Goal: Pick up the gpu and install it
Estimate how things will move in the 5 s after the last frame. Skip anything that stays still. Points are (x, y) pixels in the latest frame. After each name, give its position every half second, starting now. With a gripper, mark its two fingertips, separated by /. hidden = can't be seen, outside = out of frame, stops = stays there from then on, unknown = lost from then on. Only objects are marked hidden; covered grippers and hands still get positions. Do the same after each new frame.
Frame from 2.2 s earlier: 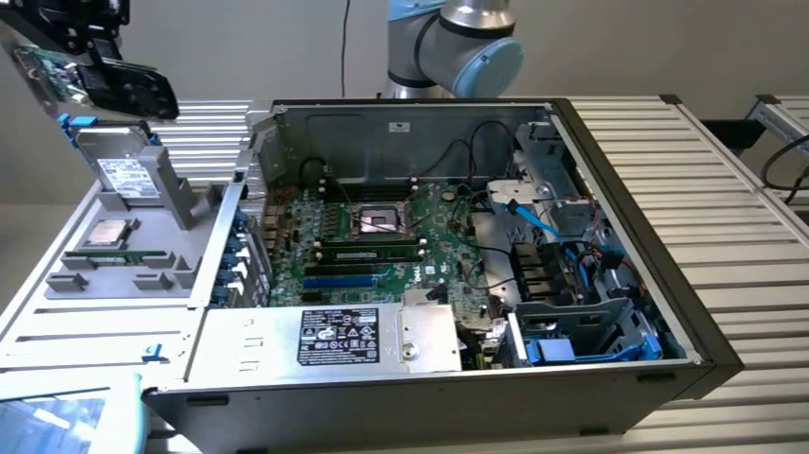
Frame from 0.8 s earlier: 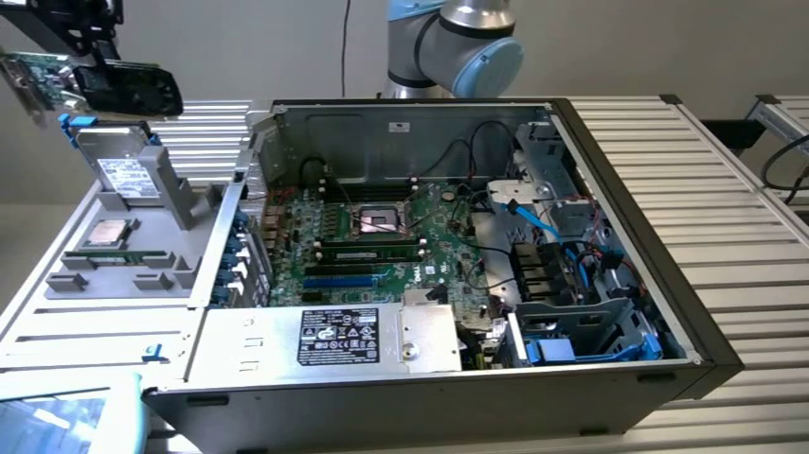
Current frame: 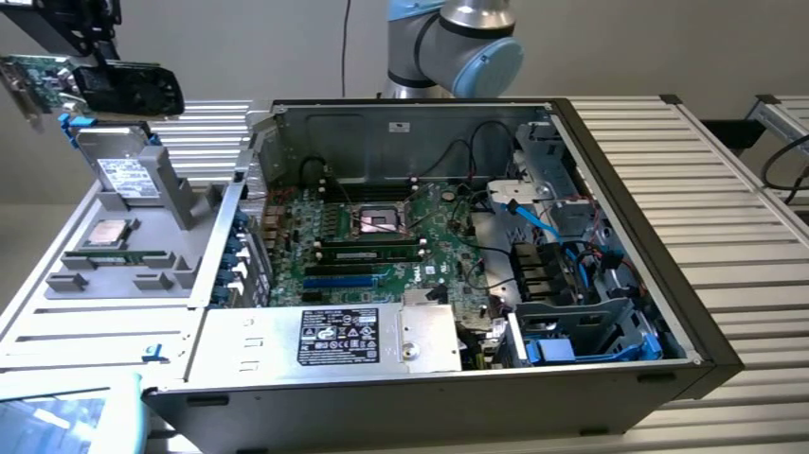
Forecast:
graphics card: (95, 87) (96, 88) (97, 90) (98, 90) (102, 88) (119, 86) (134, 85) (149, 84) (169, 84) (190, 84) (210, 84)
gripper: (113, 79)/(105, 88) (114, 80)/(107, 89) (118, 81)/(110, 90) (118, 81)/(111, 90) (123, 80)/(116, 89) (141, 78)/(134, 87) (157, 77)/(151, 85) (175, 76)/(169, 85) (194, 76)/(189, 84) (213, 76)/(208, 84) (233, 75)/(229, 84)

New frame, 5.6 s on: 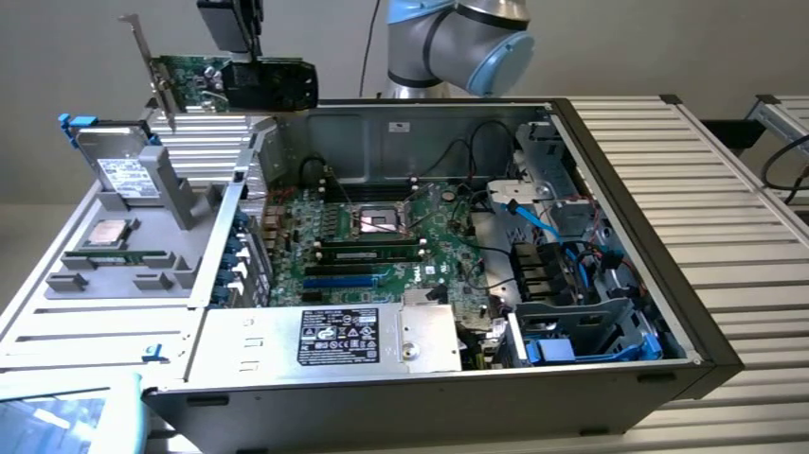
graphics card: (234, 83) (256, 83) (276, 83) (293, 83) (307, 82) (317, 82) (326, 82) stops
gripper: (259, 75)/(256, 83) (279, 75)/(277, 83) (296, 74)/(294, 82) (311, 74)/(310, 82) (324, 74)/(323, 82) (334, 74)/(333, 82) (340, 74)/(340, 82) stops

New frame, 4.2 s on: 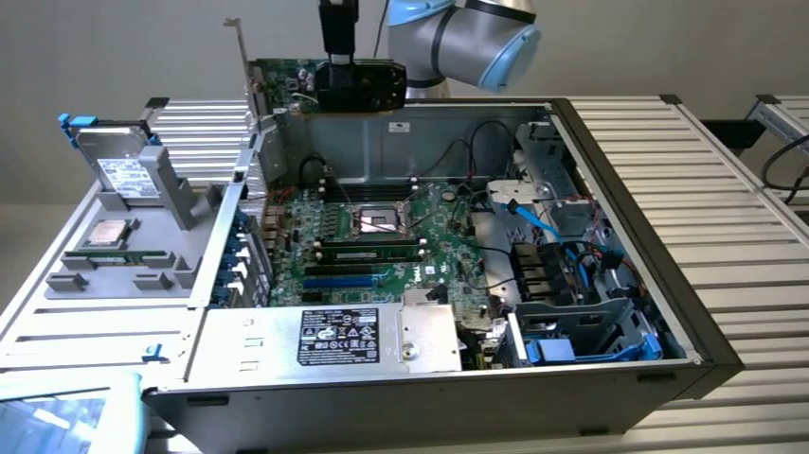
graphics card: (329, 86) (329, 86) (329, 87) (329, 88) (329, 88) (329, 94) (329, 102) (329, 109) (329, 117) (329, 127) (330, 136)
gripper: (343, 77)/(343, 85) (343, 79)/(343, 87) (343, 79)/(343, 87) (343, 79)/(343, 87) (343, 79)/(343, 87) (343, 84)/(343, 92) (343, 93)/(343, 102) (343, 100)/(343, 110) (343, 108)/(343, 118) (344, 117)/(344, 127) (345, 125)/(345, 136)

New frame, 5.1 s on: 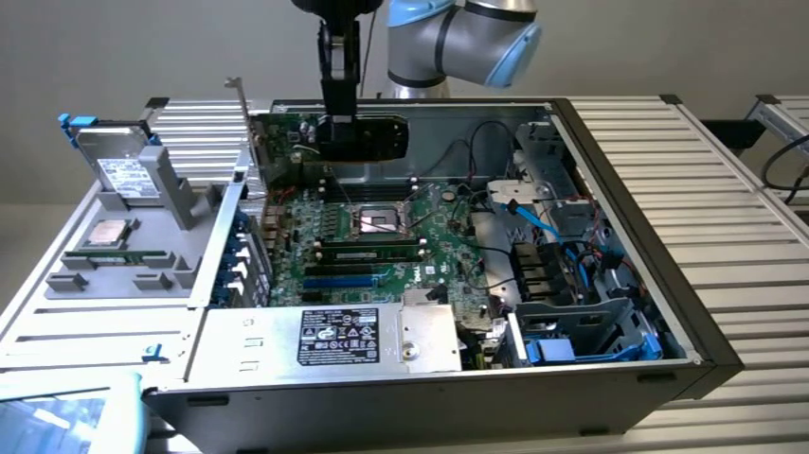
graphics card: (330, 137) (331, 149) (331, 160) (332, 169) (333, 178) (334, 188) (334, 195) (334, 203) (335, 210) stops
gripper: (345, 127)/(345, 137) (345, 137)/(345, 148) (346, 149)/(346, 161) (346, 161)/(346, 173) (347, 171)/(347, 184) (347, 181)/(347, 193) (348, 189)/(348, 201) (348, 197)/(348, 209) (349, 203)/(349, 216) stops

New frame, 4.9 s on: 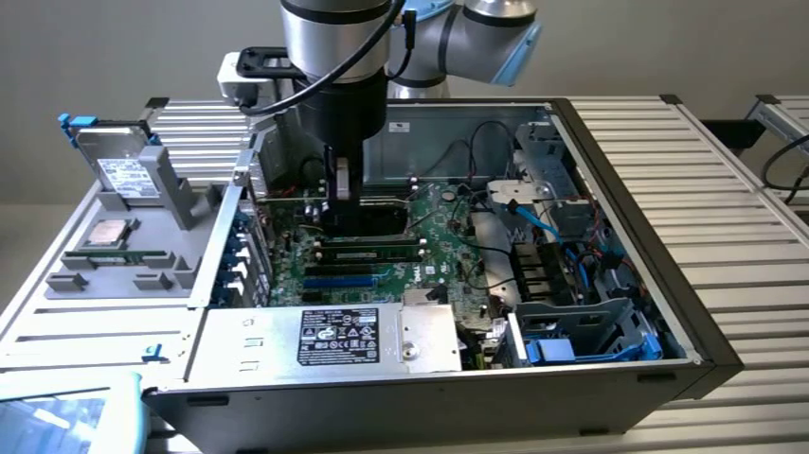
graphics card: (334, 216) (334, 219) (334, 222) (334, 224) (334, 230) (334, 235) (335, 240) (335, 245) stops
gripper: (348, 208)/(348, 221) (348, 211)/(348, 223) (348, 216)/(348, 228) (347, 218)/(347, 230) (348, 222)/(348, 235) (348, 229)/(348, 241) (348, 234)/(348, 246) stops

